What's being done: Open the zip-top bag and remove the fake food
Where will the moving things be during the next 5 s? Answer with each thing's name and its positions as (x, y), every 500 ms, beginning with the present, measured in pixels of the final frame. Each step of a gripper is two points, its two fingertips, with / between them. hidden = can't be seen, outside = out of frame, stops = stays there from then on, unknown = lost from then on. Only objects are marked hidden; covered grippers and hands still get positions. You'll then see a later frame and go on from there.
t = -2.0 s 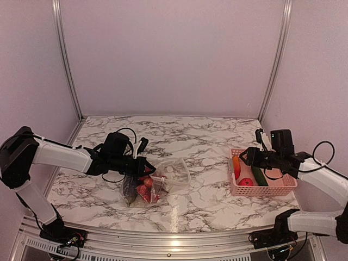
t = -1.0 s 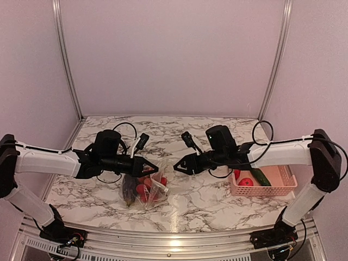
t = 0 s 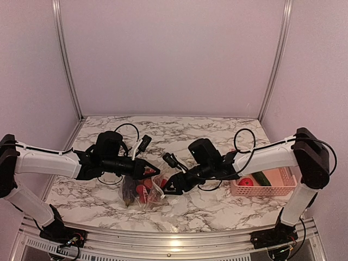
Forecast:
bunch of red fruit: (150, 187) (150, 188) (150, 188) (153, 186) (165, 180) (170, 173) (181, 155) (215, 135) (254, 138) (276, 154) (275, 164)
robot's right gripper: (161, 193)/(167, 189) (160, 199)/(165, 197) (161, 197)/(162, 197) (169, 193)/(169, 193) (180, 181)/(180, 181) (184, 175)/(184, 174) (196, 159)/(196, 159) (220, 141)/(221, 141) (260, 146)/(260, 146) (276, 159)/(276, 159) (271, 164)/(271, 164)

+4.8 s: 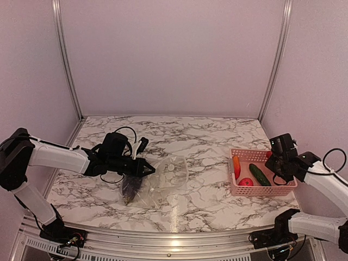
clear zip-top bag: (153, 181) (153, 181) (153, 181) (152, 179) (153, 177) (147, 178) (143, 180) (144, 181) stops
bunch of red fruit: (277, 162) (273, 166) (269, 170) stops
purple eggplant: (131, 187) (131, 187) (131, 187) (131, 186) (132, 185) (128, 184) (124, 184) (125, 185) (129, 185) (140, 188) (140, 190)
robot's left gripper: (154, 171)/(154, 171) (154, 170)/(154, 170) (154, 170)/(154, 170) (154, 168)/(154, 168) (155, 163)/(155, 163) (158, 163)/(158, 163) (157, 157)/(160, 158) (114, 163)/(122, 160) (116, 181)/(120, 179) (134, 180)/(137, 179) (138, 179)/(139, 179)
robot's right gripper: (276, 164)/(276, 164) (265, 164)/(267, 166) (254, 155)/(267, 164) (214, 153)/(224, 155) (174, 161)/(179, 162) (160, 168)/(163, 169) (155, 173)/(159, 175) (155, 175)/(160, 177) (154, 177)/(158, 180) (151, 177)/(156, 180) (146, 185)/(151, 185)

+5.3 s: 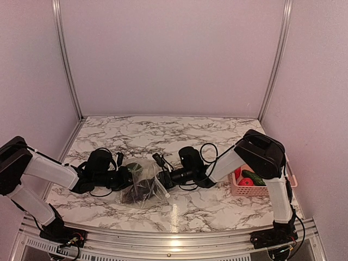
clear zip-top bag: (143, 183) (141, 182) (139, 180) (139, 180) (140, 181) (141, 181) (141, 180) (142, 180) (144, 179) (147, 178) (152, 178)
purple eggplant: (140, 191) (150, 189) (166, 179) (187, 167) (228, 145) (249, 149) (254, 154) (250, 159) (246, 162) stops
green pepper: (133, 170) (133, 166) (131, 164) (130, 163) (130, 163) (131, 163) (131, 163) (131, 163) (133, 163) (136, 165) (139, 169)
robot's left gripper: (138, 180)/(138, 180) (132, 175)/(132, 174) (126, 171)/(126, 171) (125, 170)/(125, 170) (127, 173)/(127, 173) (127, 172)/(127, 172) (128, 172)/(128, 172) (128, 171)/(128, 171) (129, 171)/(129, 171) (129, 165)/(129, 165) (133, 167)/(133, 167)
robot's right gripper: (146, 187)/(150, 186) (157, 184)/(161, 184) (173, 174)/(178, 174) (192, 165)/(199, 165) (236, 141)/(243, 143) (259, 144)/(267, 149) (259, 149)/(267, 154) (256, 149)/(267, 156) (226, 146)/(234, 149) (187, 173)/(190, 173) (165, 173)/(168, 174)

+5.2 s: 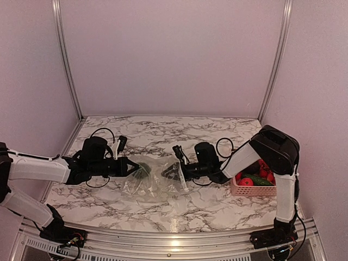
clear zip-top bag: (154, 178) (163, 182) (159, 184) (154, 183) (152, 182) (148, 182) (147, 179) (148, 177) stops
green pepper: (141, 170) (158, 173) (157, 174) (153, 172) (153, 170) (159, 173) (177, 171) (210, 162) (241, 161) (254, 169) (256, 176)
robot's left gripper: (138, 167)/(138, 167) (151, 172)/(151, 172) (148, 176)/(148, 176) (144, 176)/(144, 176) (141, 177)/(141, 177) (138, 176)/(138, 176) (133, 174)/(133, 174) (134, 175)/(134, 175) (137, 175)/(137, 175) stops
robot's right gripper: (162, 175)/(166, 176) (158, 173)/(165, 176) (152, 175)/(162, 175) (148, 172)/(161, 171) (149, 170)/(158, 169) (156, 175)/(166, 174) (172, 175)/(181, 174) (206, 157)/(216, 158) (239, 159)/(249, 163) (253, 166)/(264, 173) (252, 162)/(270, 171)

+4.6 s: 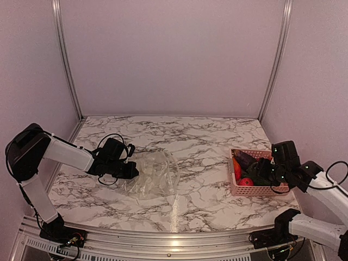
clear zip-top bag: (151, 176) (151, 176) (150, 176) (150, 176) (150, 176) (155, 178) (155, 177) (157, 174) (162, 175) stops
green pepper: (257, 171) (256, 178) stops
robot's left gripper: (138, 173)/(138, 173) (137, 173)/(138, 173) (132, 169)/(138, 170) (117, 156)/(126, 153) (124, 153)/(131, 149) (132, 160)/(136, 158) (133, 157)/(133, 157) (130, 154)/(130, 154) (121, 159)/(127, 156) (131, 181)/(138, 181) (136, 192)/(145, 192)
robot's right gripper: (253, 167)/(266, 174) (250, 157)/(268, 166) (216, 142)/(232, 145) (178, 136)/(191, 137) (166, 145)/(177, 146) (164, 154)/(171, 155) (170, 152)/(170, 152) (183, 143)/(183, 143) (184, 137)/(193, 138) (184, 162)/(192, 161) (184, 176)/(190, 176)

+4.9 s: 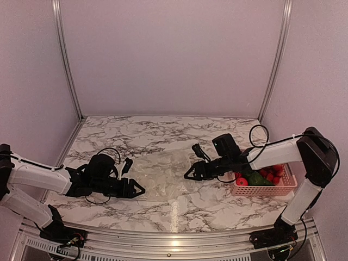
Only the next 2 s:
clear zip-top bag: (163, 175) (162, 175) (161, 172) (160, 157) (160, 157)
robot's left gripper: (136, 191)/(145, 191) (140, 195)/(140, 195) (135, 190)/(135, 190) (127, 163)/(136, 161) (105, 131)/(122, 127)
robot's right gripper: (185, 177)/(192, 177) (189, 184)/(189, 184) (189, 184)/(190, 184) (193, 152)/(204, 153) (216, 120)/(229, 121)

